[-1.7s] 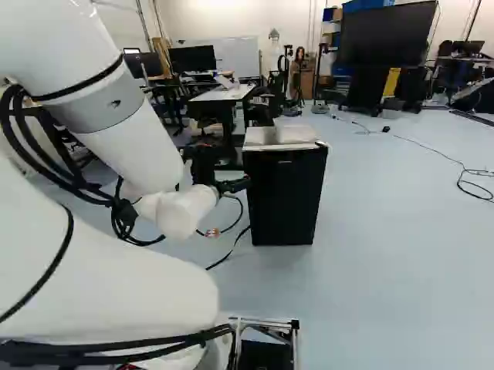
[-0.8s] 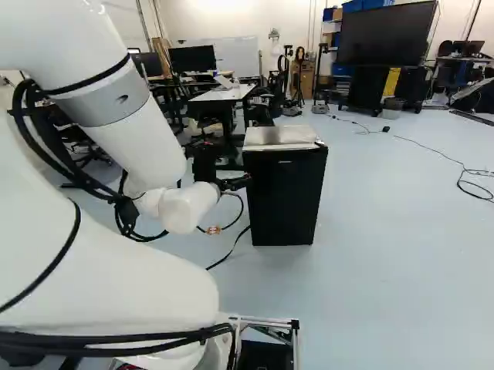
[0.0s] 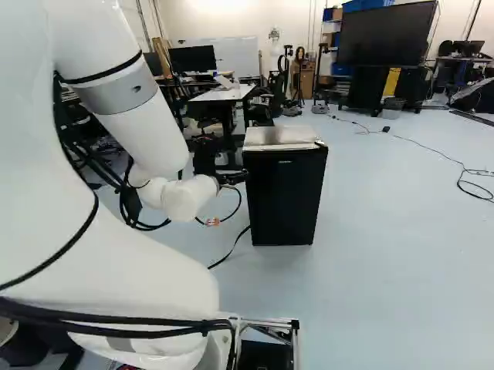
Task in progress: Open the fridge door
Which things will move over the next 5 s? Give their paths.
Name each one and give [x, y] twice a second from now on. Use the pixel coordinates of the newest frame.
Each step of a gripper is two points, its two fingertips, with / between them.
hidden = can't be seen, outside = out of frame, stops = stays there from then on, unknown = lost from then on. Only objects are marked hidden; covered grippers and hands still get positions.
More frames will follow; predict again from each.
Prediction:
robot's right gripper: [212, 171]/[245, 172] [209, 168]/[241, 170] [208, 166]/[239, 170] [208, 166]/[237, 174] [209, 163]/[236, 174] [210, 161]/[234, 175] [212, 160]/[233, 176] [213, 158]/[230, 177] [212, 153]/[228, 172] [218, 149]/[231, 168] [227, 148]/[239, 167]

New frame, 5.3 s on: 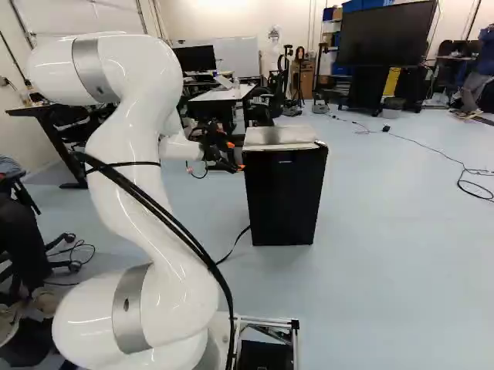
robot's right gripper: [234, 148]/[245, 168] [240, 147]/[249, 168] [239, 148]/[250, 167] [238, 150]/[252, 165] [238, 151]/[252, 163] [236, 151]/[251, 163] [237, 155]/[251, 167] [237, 157]/[251, 169] stops

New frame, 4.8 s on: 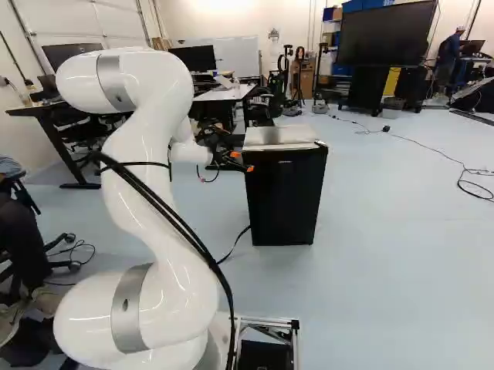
black mini fridge door: [284, 195] [284, 195] [284, 195] [284, 195] [284, 195] [284, 195] [284, 195] [285, 199] [287, 205] [291, 210] [294, 214]
robot's right gripper: [240, 157]/[254, 169] [241, 158]/[255, 170] [242, 160]/[256, 173] [235, 159]/[249, 171] [236, 157]/[250, 169] [240, 157]/[253, 170] [245, 158]/[257, 172] [250, 167]/[259, 183] [254, 181]/[258, 200] [256, 197]/[255, 219] [259, 198]/[257, 221]

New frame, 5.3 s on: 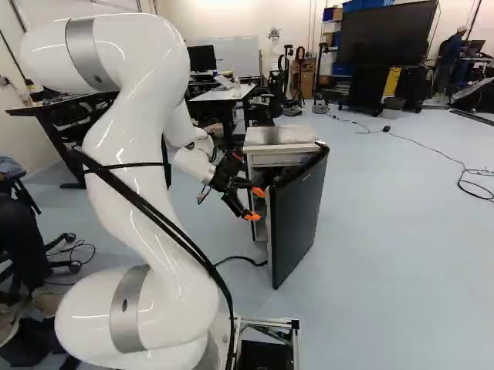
black mini fridge door: [296, 215] [296, 216] [297, 216] [300, 218] [303, 220] [309, 222] [318, 224] [327, 225] [329, 225] [327, 225] [324, 224]
robot's right gripper: [265, 198]/[261, 221] [270, 197]/[264, 220] [272, 194]/[265, 217] [282, 192]/[274, 215] [296, 191]/[285, 214] [310, 190]/[297, 213] [326, 190]/[310, 213] [340, 192]/[322, 215] [339, 192]/[321, 215] [327, 188]/[315, 212] [313, 184]/[309, 207]

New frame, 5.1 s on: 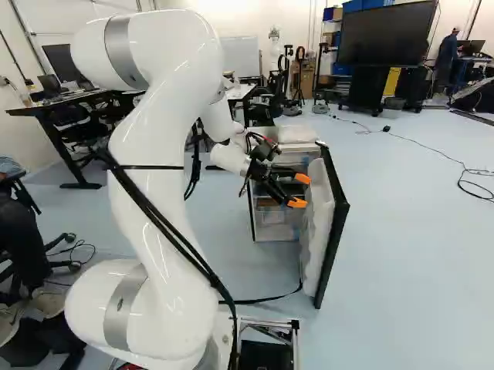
robot's right gripper: [310, 183]/[307, 207] [303, 183]/[303, 206] [303, 180]/[304, 203] [301, 174]/[307, 197] [297, 166]/[309, 188] [287, 158]/[306, 177] [269, 154]/[294, 168] [249, 156]/[279, 166] [233, 163]/[265, 169] [221, 170]/[254, 173] [214, 175]/[248, 176]

